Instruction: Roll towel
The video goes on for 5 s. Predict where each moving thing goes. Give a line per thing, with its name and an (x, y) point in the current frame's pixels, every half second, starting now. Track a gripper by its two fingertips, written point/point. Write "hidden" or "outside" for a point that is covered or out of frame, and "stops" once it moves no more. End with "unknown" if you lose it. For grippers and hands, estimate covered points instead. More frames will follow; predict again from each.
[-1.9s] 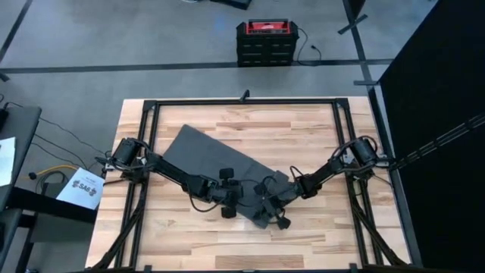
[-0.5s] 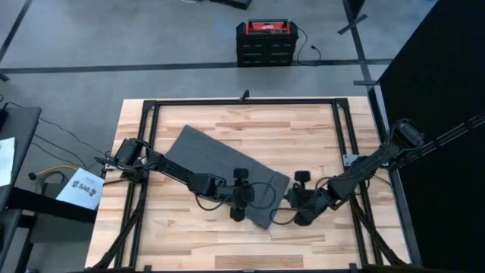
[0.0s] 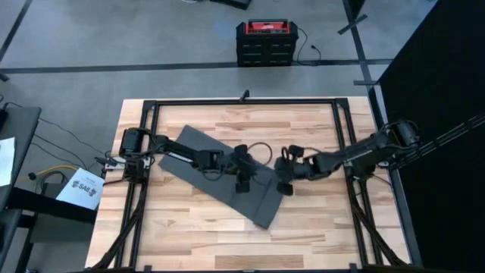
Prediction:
left gripper: (261, 171)/(261, 173) (253, 171)/(253, 174) (254, 174)/(254, 176) (255, 177)/(255, 179) (262, 181)/(262, 184) (274, 190)/(273, 193) (268, 198)/(266, 200) stops
right gripper: (277, 175)/(276, 172) (271, 179)/(269, 176) (278, 187)/(277, 184) (285, 195)/(285, 192) (293, 203)/(294, 201) (296, 209)/(296, 206) (288, 211)/(289, 209) (279, 211)/(280, 209) (277, 208)/(278, 206) (283, 209)/(283, 206) (278, 208)/(279, 206)

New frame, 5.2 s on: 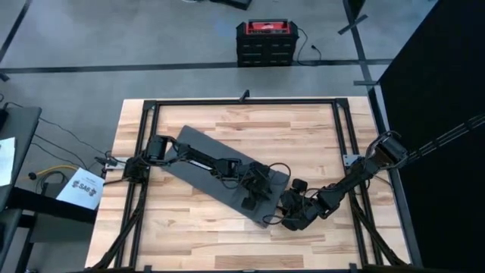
dark grey towel: (226, 174) (225, 174) (225, 174) (224, 174) (221, 172) (217, 171) (215, 169) (212, 167) (210, 164) stops
left gripper: (269, 198)/(268, 200) (269, 198)/(268, 200) (269, 198)/(268, 200) (268, 197)/(266, 199) (262, 194)/(260, 196) (251, 189)/(250, 191) (243, 180)/(242, 183) (236, 187)/(236, 190) (229, 194)/(229, 197) (230, 197)/(230, 200) (237, 198)/(237, 200)
right gripper: (276, 208)/(277, 206) (277, 208)/(277, 206) (276, 209)/(277, 206) (273, 208)/(274, 206) (271, 206)/(271, 203) (267, 202)/(268, 199) (262, 196)/(263, 194) (258, 189)/(259, 186) (254, 181)/(255, 178) (252, 177)/(253, 175) (252, 177)/(252, 174)

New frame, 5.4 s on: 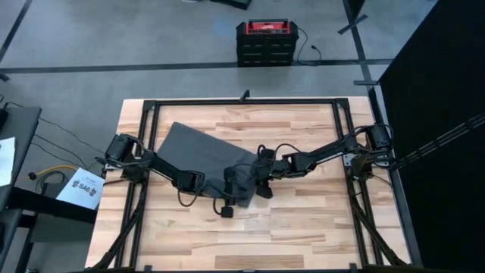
left gripper: (243, 198)/(243, 200) (242, 199)/(242, 202) (239, 197)/(239, 199) (239, 199)/(239, 201) (239, 200)/(239, 202) (236, 201)/(236, 203) (236, 202)/(236, 205) (240, 198)/(240, 201) (243, 185)/(243, 187) (246, 179)/(245, 181) (248, 180)/(247, 182)
right gripper: (252, 177)/(252, 174) (262, 162)/(262, 159) (251, 163)/(251, 160) (250, 162)/(251, 159) (250, 157)/(251, 153) (246, 169)/(246, 166) (250, 187)/(250, 183) (256, 191)/(256, 187) (259, 189)/(260, 185) (260, 185)/(261, 181) (259, 181)/(260, 178)

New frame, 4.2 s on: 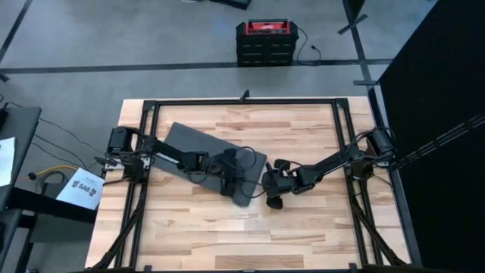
left gripper: (245, 178)/(244, 180) (247, 179)/(246, 182) (249, 180)/(248, 183) (249, 180)/(248, 183) (249, 180)/(248, 183) (248, 177)/(247, 180) (247, 163)/(246, 172) (241, 174)/(240, 182) (235, 184)/(234, 191) (222, 174)/(223, 178) (214, 163)/(215, 166)
right gripper: (261, 187)/(261, 184) (260, 184)/(261, 180) (258, 180)/(259, 177) (259, 183)/(260, 180) (260, 185)/(261, 182) (258, 182)/(259, 179) (258, 182)/(259, 179) (253, 173)/(254, 170) (248, 165)/(249, 162) (234, 153)/(234, 149) (230, 153)/(230, 149)

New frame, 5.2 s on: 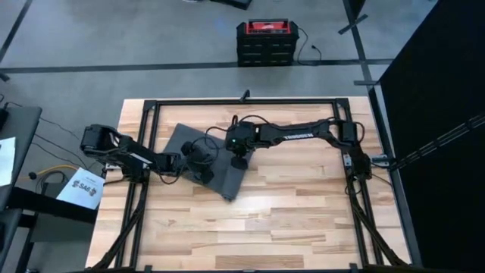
dark grey towel: (205, 159) (206, 160) (208, 163) (208, 163) (209, 166) (208, 167) (208, 168) (208, 171) (206, 171) (206, 174) (207, 177)
left gripper: (213, 162)/(214, 164) (213, 162)/(214, 165) (213, 165)/(214, 167) (213, 165)/(214, 167) (215, 168)/(216, 170) (221, 175)/(222, 177) (227, 182)/(227, 184) (225, 185)/(226, 187) (216, 162)/(217, 165) (216, 166)/(217, 168) (216, 170)/(217, 172)
right gripper: (230, 154)/(230, 150) (232, 168)/(231, 163) (234, 168)/(234, 164) (233, 168)/(233, 163) (237, 184)/(234, 179) (236, 179)/(234, 174) (236, 174)/(233, 169) (233, 167)/(230, 162) (226, 155)/(224, 150) stops

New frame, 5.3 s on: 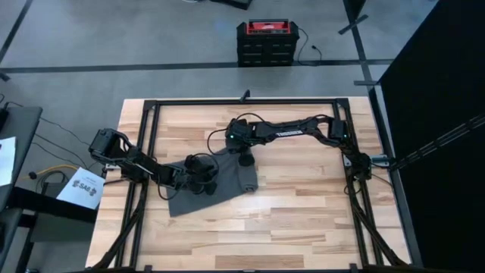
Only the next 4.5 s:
left gripper: (216, 172)/(217, 174) (216, 172)/(217, 174) (217, 172)/(219, 177) (221, 179)/(223, 186) (227, 193)/(229, 199) (222, 191)/(225, 199) (221, 187)/(223, 195) (229, 172)/(230, 180) (239, 164)/(239, 171) (239, 170)/(240, 177)
right gripper: (230, 155)/(227, 150) (234, 154)/(231, 150) (244, 174)/(241, 170) (248, 190)/(245, 187) (248, 198)/(245, 194) (249, 192)/(246, 189) (251, 185)/(248, 182) (257, 175)/(254, 172) (261, 167)/(258, 163) (267, 166)/(264, 163)

